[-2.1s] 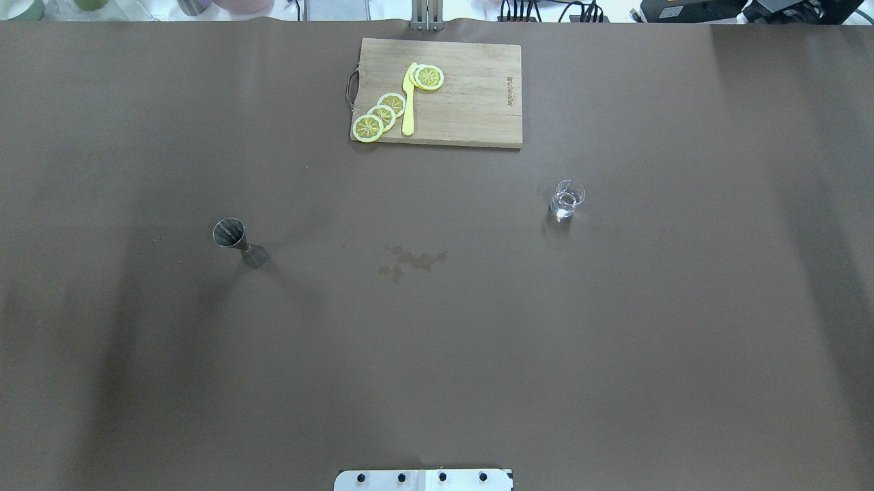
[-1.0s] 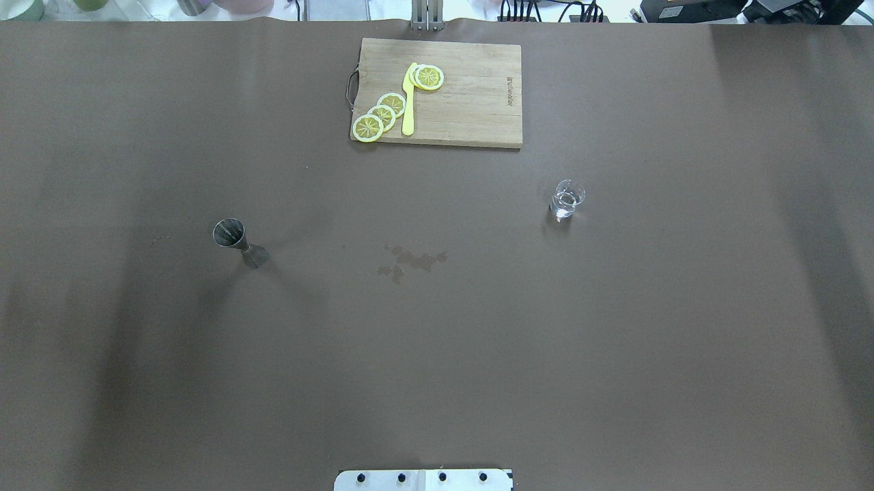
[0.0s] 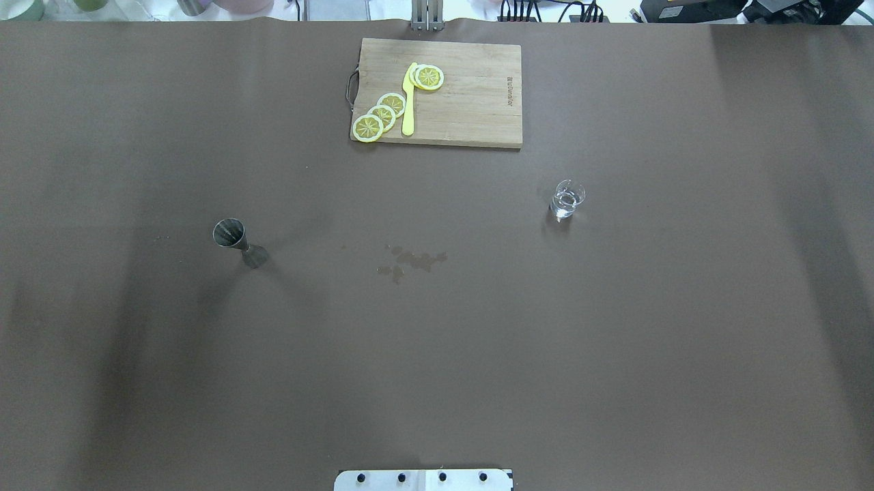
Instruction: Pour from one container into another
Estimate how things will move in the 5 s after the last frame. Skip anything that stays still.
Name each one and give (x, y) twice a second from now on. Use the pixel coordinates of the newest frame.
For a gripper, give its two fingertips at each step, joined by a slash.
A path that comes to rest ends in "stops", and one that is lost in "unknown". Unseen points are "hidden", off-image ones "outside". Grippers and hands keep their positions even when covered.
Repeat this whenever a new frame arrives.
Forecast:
robot's left gripper: outside outside outside outside outside/(31, 237) (19, 234)/(66, 255) (70, 234)/(106, 262) (106, 245)/(135, 275) (111, 249)/(137, 283) (113, 249)/(138, 283) (134, 223)/(158, 260)
robot's right gripper: outside outside outside outside (851, 97)/outside (794, 101)/(836, 71) (762, 103)/(795, 74) (709, 135)/(732, 103) (678, 157)/(694, 119) (645, 189)/(652, 148) (615, 217)/(617, 174)

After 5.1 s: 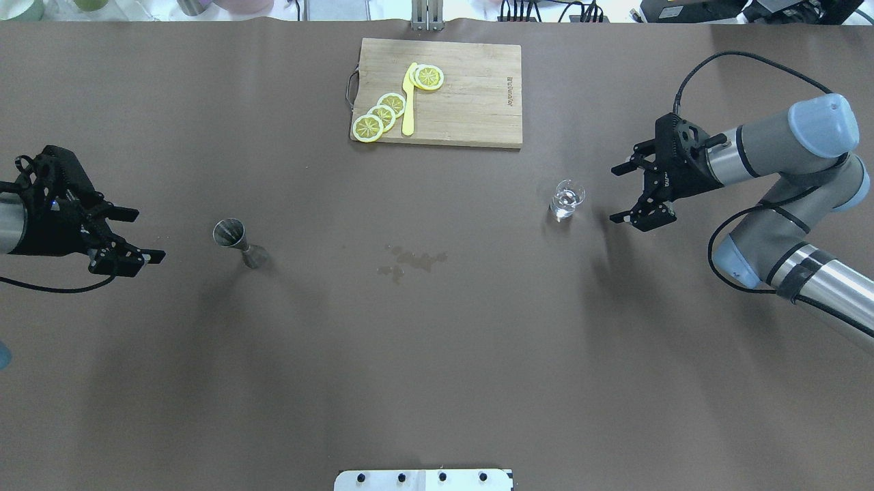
small clear glass cup: (567, 200) (567, 200) (567, 200) (567, 200) (567, 200) (567, 200) (567, 200) (567, 200) (567, 201) (570, 196) (588, 167)
robot's left gripper: (139, 218)/(162, 256) (155, 238)/(185, 278) (157, 285)/(197, 321) (154, 327)/(199, 355) (164, 334)/(209, 355) (160, 320)/(206, 333) (176, 302)/(222, 308) (196, 276)/(239, 278) (215, 263)/(258, 265) (223, 239)/(263, 239) (229, 231)/(263, 230)
robot's right gripper: (612, 218)/(614, 175) (596, 225)/(597, 180) (587, 220)/(588, 175) (580, 219)/(581, 175) (575, 224)/(575, 181) (573, 227)/(573, 183) (566, 225)/(567, 182) (562, 224)/(563, 185) (561, 222)/(561, 191) (561, 218)/(562, 195) (574, 196)/(575, 173)

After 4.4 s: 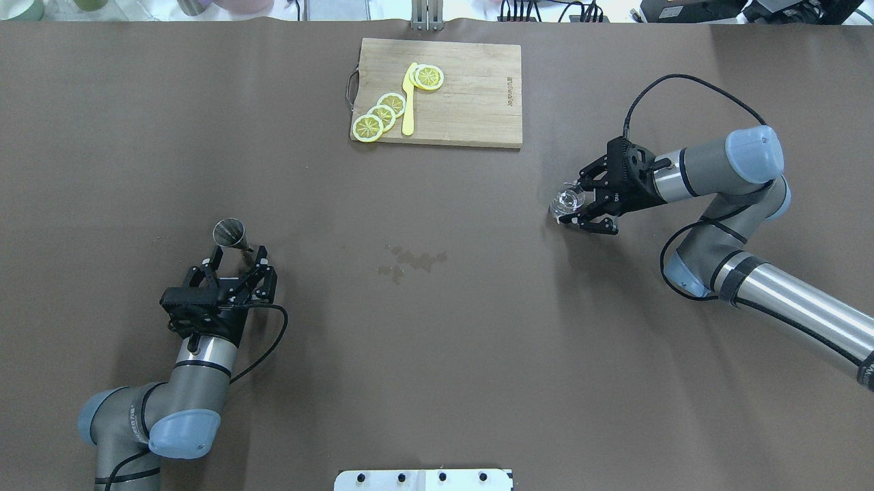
steel jigger: (240, 243) (240, 243) (240, 243) (248, 237) (262, 226) (286, 213) (354, 187) (396, 182) (400, 181) (399, 179) (396, 173)
small clear glass cup: (567, 202) (584, 172) (602, 142) (602, 128) (586, 127) (575, 125) (564, 135) (545, 109) (519, 112) (494, 125) (469, 146)
robot's left gripper: (223, 244)/(264, 244) (227, 231)/(262, 230) (233, 230)/(264, 230) (244, 229)/(257, 229) (254, 221)/(265, 221) (309, 193)/(320, 195) (368, 178)/(379, 182) (395, 177)/(405, 182) (398, 174)/(409, 179) (399, 175)/(410, 180) (402, 168)/(413, 173)
robot's right gripper: (561, 219)/(561, 196) (571, 202)/(572, 179) (589, 171)/(590, 147) (601, 144)/(603, 120) (584, 158)/(585, 134) (566, 150)/(567, 125) (554, 164)/(555, 140) (538, 135)/(539, 109) (517, 139)/(519, 112) (490, 153)/(492, 127) (463, 181)/(465, 152)

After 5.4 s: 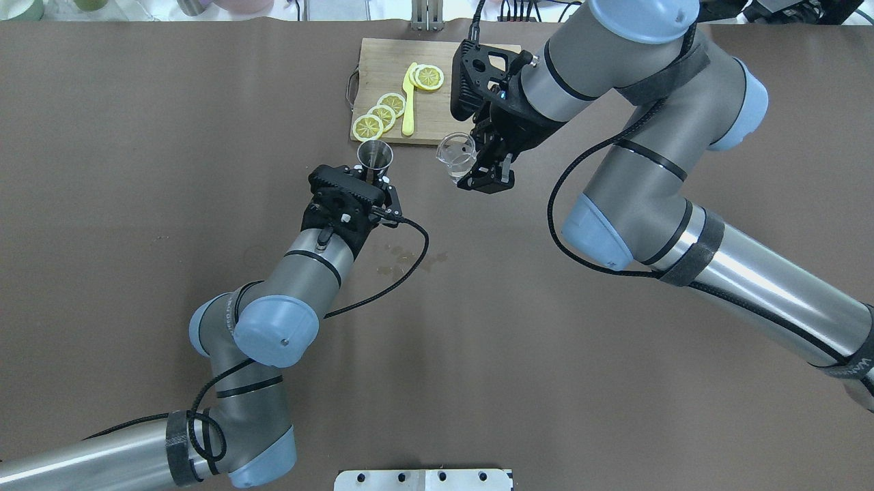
steel jigger: (376, 169) (369, 166) (375, 167) (401, 177) (408, 186) (412, 190) (413, 192) (415, 198) (414, 203) stops
small clear glass cup: (457, 155) (467, 169) (474, 178) (477, 180) (472, 178) (469, 180) (465, 188) (461, 190) (454, 182) (451, 178) (446, 174)
robot's left gripper: (376, 159)/(388, 165) (355, 144)/(368, 149) (371, 153)/(384, 158) (398, 164)/(410, 169) (407, 175)/(419, 181) (408, 180)/(420, 185) (412, 180)/(423, 185) (413, 186)/(425, 191) (411, 192)/(423, 197) (411, 194)/(423, 199) (414, 199)/(425, 205)
robot's right gripper: (463, 186)/(464, 157) (474, 199)/(474, 170) (484, 210)/(482, 181) (484, 211)/(482, 180) (479, 208)/(476, 176) (477, 211)/(474, 180) (472, 221)/(468, 190) (472, 222)/(468, 191) (462, 214)/(458, 182) (462, 210)/(459, 179) (459, 205)/(457, 176)

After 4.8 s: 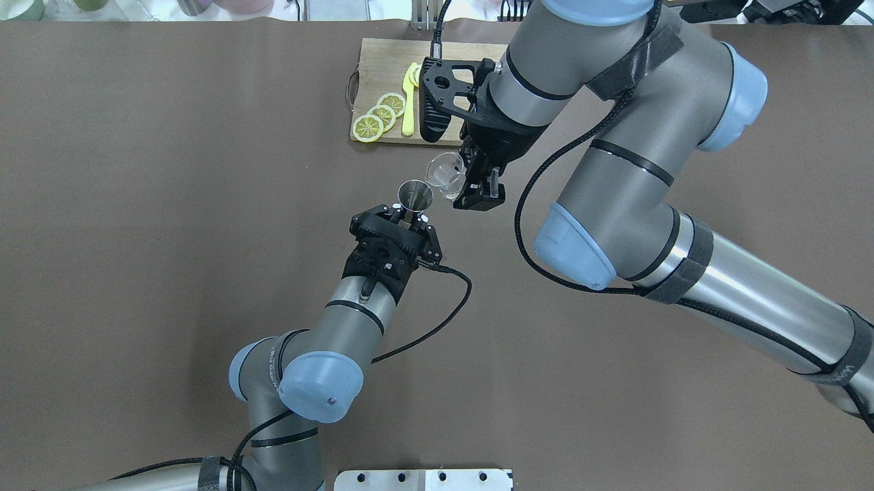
small clear glass cup: (447, 175) (445, 173) (446, 166) (447, 157) (448, 159) (446, 163) (442, 167) (438, 170) (440, 175) (448, 179) (457, 182)
robot's right gripper: (460, 207)/(458, 177) (460, 201)/(458, 172) (466, 192)/(463, 163) (463, 187)/(460, 158) (465, 189)/(462, 161) (467, 193)/(463, 164) (459, 194)/(456, 166) (456, 199)/(452, 171) (457, 201)/(452, 173) (469, 205)/(461, 176) (483, 206)/(472, 178)

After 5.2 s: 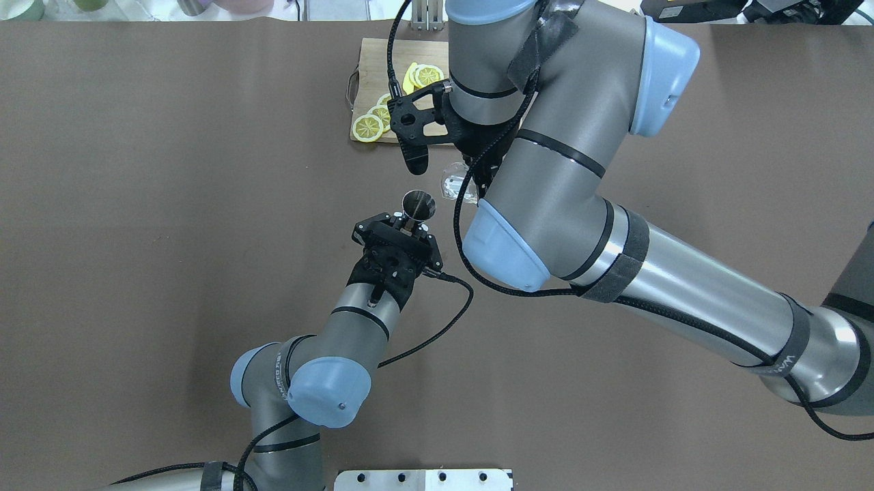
steel jigger: (418, 217) (418, 215) (418, 214) hidden hidden hidden hidden (417, 209) (416, 209) (395, 213) (358, 217)
small clear glass cup: (460, 183) (459, 184) (457, 191) hidden hidden hidden hidden (445, 175) (464, 169) (543, 173) (602, 180)
robot's left gripper: (412, 206)/(424, 212) (412, 205)/(423, 210) (412, 203)/(423, 209) (412, 202)/(423, 207) (412, 201)/(423, 206) (412, 199)/(423, 204) (411, 197)/(423, 203) (412, 197)/(423, 203) (410, 197)/(422, 203) (390, 201)/(401, 207) (353, 204)/(364, 210)
robot's right gripper: (484, 206)/(473, 178) (482, 209)/(471, 182) (482, 212)/(471, 185) (473, 209)/(462, 182) (475, 208)/(464, 181) (475, 208)/(464, 182) (464, 205)/(453, 177) (470, 198)/(459, 169) (510, 193)/(499, 163) (551, 196)/(540, 166) (607, 203)/(596, 174)

